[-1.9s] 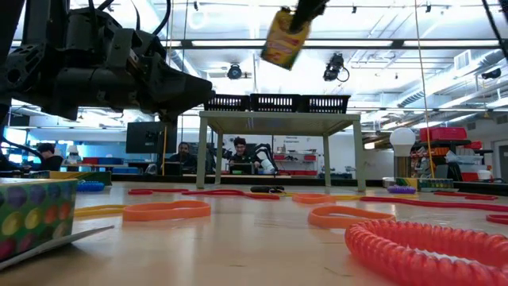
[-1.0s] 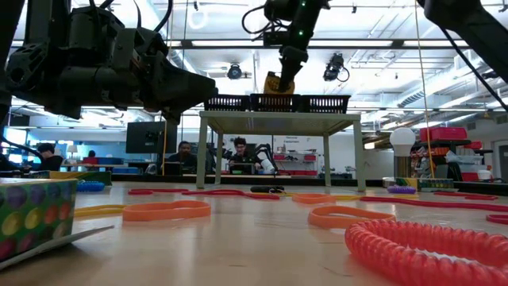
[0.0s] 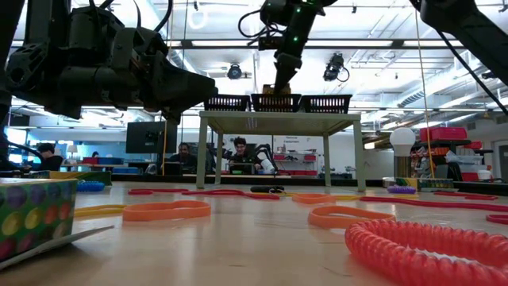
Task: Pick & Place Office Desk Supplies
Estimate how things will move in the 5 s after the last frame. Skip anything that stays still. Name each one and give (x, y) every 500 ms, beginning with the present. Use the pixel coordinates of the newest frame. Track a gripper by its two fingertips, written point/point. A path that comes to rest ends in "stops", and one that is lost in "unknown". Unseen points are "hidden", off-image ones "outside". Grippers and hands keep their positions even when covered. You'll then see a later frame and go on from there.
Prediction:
red rubber band: (230, 194) (230, 194) (230, 194) (230, 194) (230, 194) (230, 194) (230, 194) (228, 172) (225, 145) (214, 95) (225, 70)
robot's left gripper: (217, 91)/(213, 83) (217, 91)/(213, 83) (217, 91)/(214, 84) (215, 91)/(214, 90) (212, 89)/(211, 88) (230, 124)/(230, 124) (212, 180)/(212, 179) (219, 186)/(225, 187) (212, 183)/(212, 183) (223, 71)/(223, 71) (227, 58)/(227, 58)
robot's right gripper: (275, 93)/(275, 91) (272, 90)/(274, 86) (276, 51)/(277, 50) (273, 24)/(273, 24) (279, 54)/(279, 54) (324, 92)/(325, 93) (333, 149)/(333, 151) (322, 151)/(322, 151) (316, 147)/(316, 146) stops

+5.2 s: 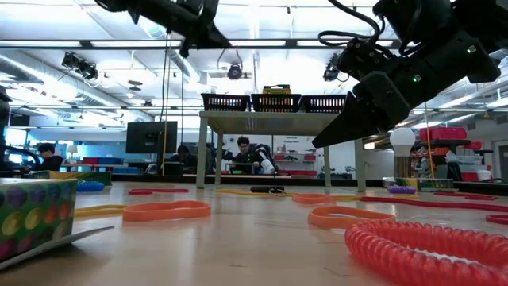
red rubber band: (229, 60) (220, 81) (220, 96) (217, 97) hidden hidden hidden hidden hidden hidden hidden
robot's left gripper: (230, 45)/(230, 45) (229, 66)/(229, 66) (232, 87)/(236, 83) (224, 80)/(228, 75) (221, 62)/(225, 55) (219, 45)/(219, 45) (190, 43)/(190, 42) (181, 53)/(181, 52) stops
robot's right gripper: (314, 144)/(315, 144) (314, 144)/(315, 144) (311, 147)/(312, 148) (310, 147)/(311, 148) (297, 125)/(299, 128) (286, 101)/(289, 107) (294, 118)/(295, 119) (380, 151)/(380, 152) (428, 130)/(428, 131) (484, 113)/(478, 125) outside

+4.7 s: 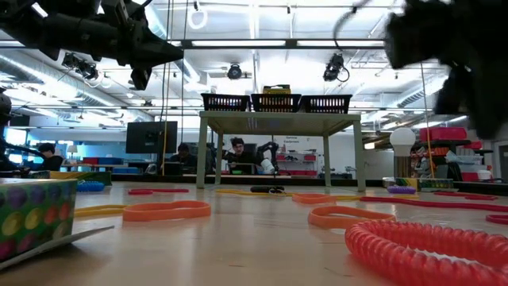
dark hair tie: hidden hidden hidden (475, 143) (362, 62) hidden hidden hidden hidden hidden hidden
robot's left gripper: (183, 55)/(183, 54) (183, 55)/(183, 54) (183, 55)/(183, 54) (183, 55)/(183, 54) (183, 55)/(183, 54) (183, 55)/(183, 54) (183, 55)/(183, 54) (183, 55)/(183, 54) (184, 48)/(184, 47) (193, 42)/(193, 41) (203, 52)/(203, 52)
robot's right gripper: (501, 125)/(491, 140) outside outside outside (354, 53)/(355, 54) (331, 86)/(331, 86) (322, 101)/(326, 102) (319, 75)/(325, 78) (321, 55)/(322, 56) (375, 117)/(376, 120) (374, 136)/(374, 143)

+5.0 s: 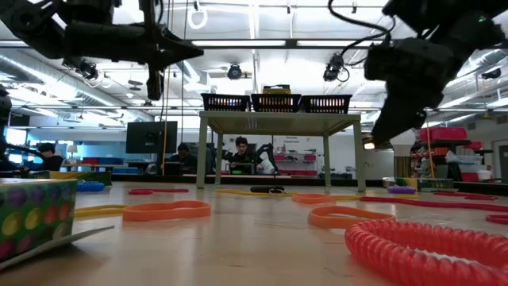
orange rubber band: (314, 199) (314, 199) (301, 159) (288, 119) (275, 79) (258, 72) (240, 66) (230, 82) (229, 99) (226, 98) (224, 91)
robot's left gripper: (203, 52)/(203, 52) (200, 39)/(200, 38) (182, 70)/(182, 69) (197, 79)/(198, 72) (243, 81)/(249, 59) (270, 58)/(273, 48) (259, 54)/(259, 53) (232, 71)/(232, 71) (236, 102)/(239, 99) (232, 94)/(239, 86) (223, 82)/(231, 74)
robot's right gripper: (374, 136)/(374, 143) (326, 167)/(330, 172) (312, 195)/(314, 196) (287, 107)/(288, 107) (276, 69)/(276, 69) (272, 61)/(272, 61) (269, 58)/(273, 63) (269, 59)/(274, 64) (271, 62)/(272, 63) stops

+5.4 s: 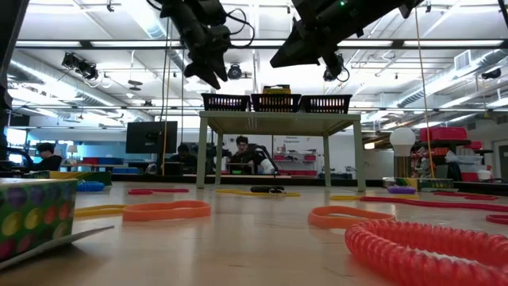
red rubber band: (157, 191) (157, 191) (157, 191) (157, 191) (157, 191) (156, 121) (199, 25) (222, 69) (225, 96) hidden hidden
robot's left gripper: (218, 87)/(225, 80) (204, 39)/(204, 39) (156, 116)/(156, 114) (138, 172)/(142, 169) (137, 194)/(139, 194) (153, 122)/(154, 122) (192, 26)/(192, 26) (226, 56)/(226, 55) (227, 95)/(230, 93) (215, 70)/(222, 62) (200, 43)/(200, 42)
robot's right gripper: (271, 63)/(272, 64) (291, 71)/(291, 71) (309, 106)/(309, 107) (308, 107)/(309, 108) (307, 108)/(307, 108) (305, 105)/(305, 105) (305, 105)/(305, 105) (305, 105)/(305, 105) (305, 104)/(305, 105) (311, 95)/(311, 95) (392, 143)/(392, 143)

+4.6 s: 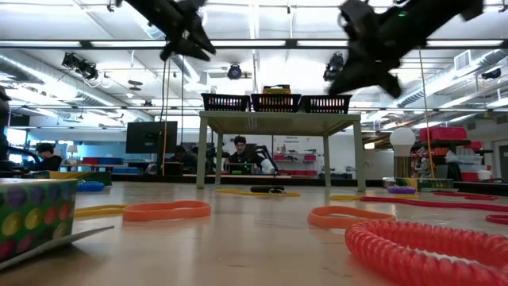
green spiral hair tie: hidden hidden hidden hidden hidden hidden (441, 99) (342, 58) (328, 91) hidden hidden
red spiral hair tie: (439, 256) (439, 256) (439, 256) (439, 256) (439, 256) (439, 256) (421, 255) stops
robot's left gripper: (210, 60)/(215, 53) (194, 46)/(194, 46) (187, 63)/(187, 63) (187, 67)/(187, 67) (187, 71)/(187, 70) (185, 74)/(185, 74) (186, 74)/(186, 73) (186, 76)/(186, 76) (187, 84)/(187, 83) stops
robot's right gripper: (327, 93)/(327, 94) (390, 146)/(390, 146) (437, 138)/(437, 139) outside outside outside (425, 86)/(425, 86) (348, 54)/(349, 54) (334, 83)/(334, 83) (326, 78)/(336, 82) (343, 82)/(343, 82)

